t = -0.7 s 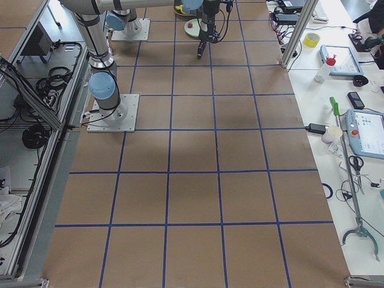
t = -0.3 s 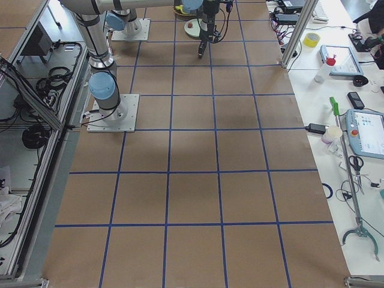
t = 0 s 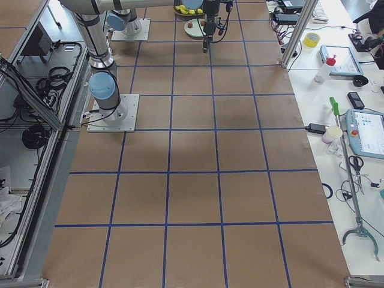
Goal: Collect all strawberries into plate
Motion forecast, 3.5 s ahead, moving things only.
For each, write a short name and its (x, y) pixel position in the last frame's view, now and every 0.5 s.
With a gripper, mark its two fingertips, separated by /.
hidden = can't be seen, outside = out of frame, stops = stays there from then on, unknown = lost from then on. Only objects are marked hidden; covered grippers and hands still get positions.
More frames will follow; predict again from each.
robot's left gripper: (205, 50)/(204, 52) (212, 28)/(211, 30) (207, 21)/(206, 23) (208, 12)/(208, 19) outside/(212, 1) outside outside outside

